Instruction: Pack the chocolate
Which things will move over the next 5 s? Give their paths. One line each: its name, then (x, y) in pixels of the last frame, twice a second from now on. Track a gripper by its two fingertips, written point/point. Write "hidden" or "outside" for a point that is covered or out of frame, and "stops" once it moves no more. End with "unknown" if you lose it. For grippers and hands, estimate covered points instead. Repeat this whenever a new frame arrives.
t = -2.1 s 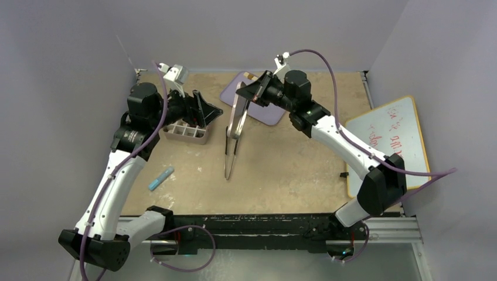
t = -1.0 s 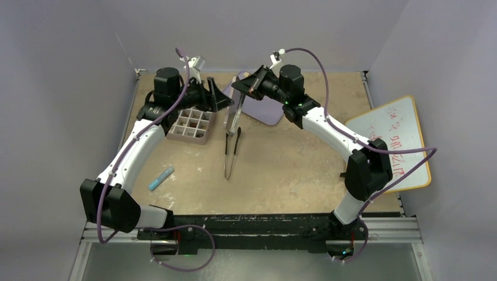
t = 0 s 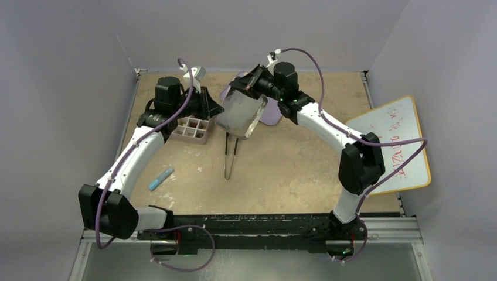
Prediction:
pink tin lid with bunny picture: (241, 113) (235, 124) (232, 126) (223, 115) (208, 93) (199, 92) (196, 97) (195, 109) (197, 114) (197, 116) (209, 120)
pink tin box with compartments: (189, 123) (189, 123) (189, 123) (189, 123) (189, 123) (188, 122) (185, 122) (177, 123) stops
robot's left gripper: (221, 108)/(223, 109) (216, 107)/(218, 108) (215, 107)/(217, 107) (215, 107)/(217, 107) (203, 97)/(212, 97) (146, 95)/(154, 84) (150, 109)/(155, 97) (158, 117)/(163, 107) (156, 118)/(168, 108) (152, 121)/(164, 112) (162, 123)/(170, 115)
robot's right gripper: (231, 83)/(232, 84) (227, 85)/(231, 90) (226, 95)/(231, 102) (222, 95)/(224, 98) (213, 84)/(213, 84) (194, 81)/(194, 81) (196, 91)/(196, 91) (214, 106)/(214, 106) (218, 112)/(218, 113) (220, 116)/(220, 117) (219, 114)/(221, 116)

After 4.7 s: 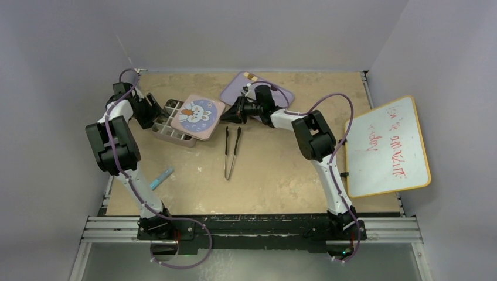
pink tin lid with bunny picture: (198, 117) (218, 123) (228, 126) (228, 126) (227, 125) (225, 125) (223, 124) (214, 121) (203, 117) (196, 119) (201, 123)
metal tongs with black tips: (231, 153) (237, 155) stops
robot's left gripper: (158, 124)/(168, 116) (163, 122)/(172, 114) (169, 102)/(179, 96) (185, 106)/(196, 101) (187, 110)/(198, 105) (198, 118)/(208, 113) (204, 119)/(212, 116) (205, 114)/(208, 113) (188, 110)/(190, 109) (174, 116)/(179, 114) (157, 124)/(172, 117)
robot's right gripper: (221, 118)/(221, 119) (219, 113)/(221, 115) (223, 113)/(229, 117) (237, 111)/(251, 120) (239, 117)/(252, 126) (237, 117)/(249, 125) (236, 115)/(246, 123) (233, 114)/(242, 121) (232, 116)/(242, 124) (218, 124)/(227, 130) (214, 124)/(222, 128)

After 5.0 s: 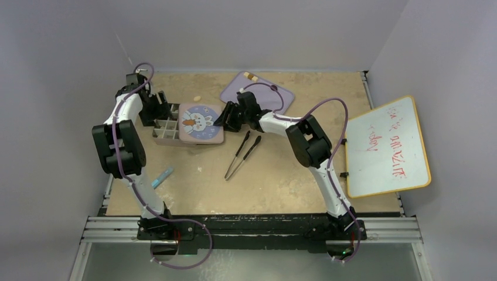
pink tin lid with bunny picture: (201, 123) (199, 122) (196, 122) (193, 122) (191, 122) (191, 120) (192, 120) stops
pink tin box with compartments: (176, 124) (176, 124) (176, 124) (179, 124) (185, 124) (188, 122) (190, 122) stops
robot's left gripper: (157, 124)/(172, 117) (171, 119)/(180, 113) (144, 111)/(154, 103) (155, 124)/(158, 121) (166, 125)/(168, 122) (166, 123)/(168, 120) (167, 128)/(169, 125) (167, 128)/(170, 125) (162, 122)/(168, 117) (161, 118)/(168, 111) (164, 117)/(171, 111)
robot's right gripper: (214, 124)/(221, 128) (214, 125)/(219, 129) (213, 125)/(217, 128) (209, 123)/(214, 126) (207, 121)/(211, 124) (208, 118)/(211, 121) (210, 118)/(212, 121) (213, 118)/(214, 121) (216, 121)/(219, 127) (215, 119)/(221, 125) (215, 120)/(219, 122)

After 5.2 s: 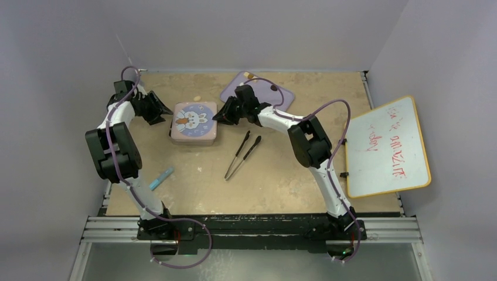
robot's right gripper: (214, 120)/(217, 121) (213, 118)/(215, 120) (212, 117)/(219, 124) (214, 118)/(217, 120) (212, 115)/(221, 121) (215, 112)/(227, 115) (210, 138)/(224, 133) (208, 143)/(221, 138) (204, 138)/(215, 132) (203, 135)/(213, 130) (204, 139)/(217, 131)

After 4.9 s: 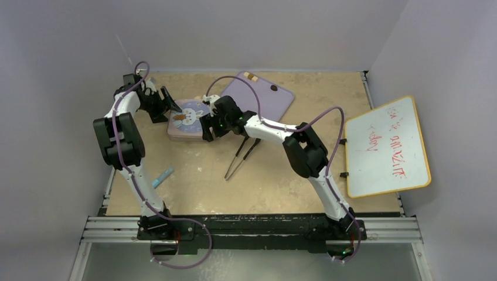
robot's left gripper: (170, 119)/(181, 110) (166, 115)/(179, 106) (163, 99)/(173, 91) (168, 104)/(175, 98) (171, 103)/(176, 99) (167, 104)/(176, 96) (161, 100)/(171, 91) (164, 107)/(174, 99) (161, 104)/(172, 95) (159, 105)/(170, 96) (157, 107)/(168, 99)
robot's right gripper: (204, 138)/(217, 130) (204, 142)/(216, 132) (206, 142)/(217, 133) (207, 139)/(216, 131) (209, 137)/(214, 132) (209, 137)/(214, 132) (207, 134)/(212, 128) (207, 135)/(213, 129) (204, 134)/(212, 127) (202, 134)/(211, 126) (203, 120)/(214, 115)

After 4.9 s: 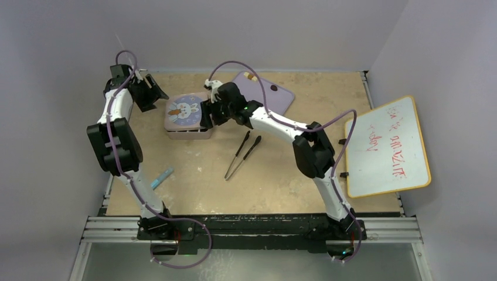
robot's left gripper: (157, 106)/(168, 97) (164, 113)/(172, 107) (165, 112)/(171, 108) (165, 112)/(170, 108) (167, 111)/(171, 109) (168, 113)/(171, 111) (165, 114)/(167, 111) (165, 116)/(167, 114) (165, 114)/(167, 112) (168, 113)/(170, 112) (172, 113)/(174, 112)
robot's right gripper: (202, 124)/(213, 118) (207, 112)/(215, 110) (205, 112)/(211, 112) (204, 112)/(210, 112) (203, 110)/(210, 109) (204, 112)/(211, 111) (204, 113)/(210, 112) (202, 114)/(208, 114) (202, 115)/(208, 115) (205, 117)/(210, 117) (209, 115)/(215, 115)

